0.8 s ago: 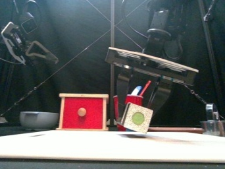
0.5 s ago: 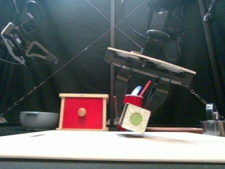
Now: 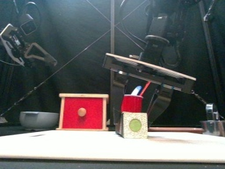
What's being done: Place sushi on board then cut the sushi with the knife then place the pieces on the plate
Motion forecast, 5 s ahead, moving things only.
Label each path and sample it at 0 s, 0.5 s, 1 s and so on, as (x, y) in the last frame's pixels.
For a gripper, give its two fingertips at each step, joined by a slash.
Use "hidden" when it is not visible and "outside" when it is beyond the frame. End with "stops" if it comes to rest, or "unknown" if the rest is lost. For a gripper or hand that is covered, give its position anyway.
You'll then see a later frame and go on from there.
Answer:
right gripper: (117, 128)/(146, 129) (117, 116)/(143, 120) (117, 105)/(141, 113) (117, 97)/(137, 108) (105, 88)/(120, 100) (115, 85)/(126, 96) (122, 84)/(132, 96) (124, 81)/(134, 93) (129, 82)/(137, 93) (133, 83)/(140, 92) (136, 83)/(143, 90)

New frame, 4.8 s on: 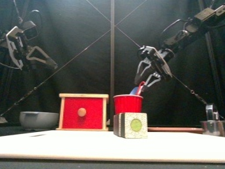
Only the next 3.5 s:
left gripper: (57, 68)/(53, 67) (56, 69)/(53, 68) (56, 69)/(53, 69) (56, 70)/(53, 69) (55, 71)/(52, 70) (55, 72)/(52, 71) (55, 73)/(51, 72) (54, 73)/(51, 72)
right gripper: (136, 84)/(142, 91) (137, 81)/(144, 88) (139, 79)/(145, 85) (140, 78)/(147, 83) (139, 82)/(146, 87) (138, 85)/(145, 91) (138, 86)/(143, 92) (137, 86)/(141, 91)

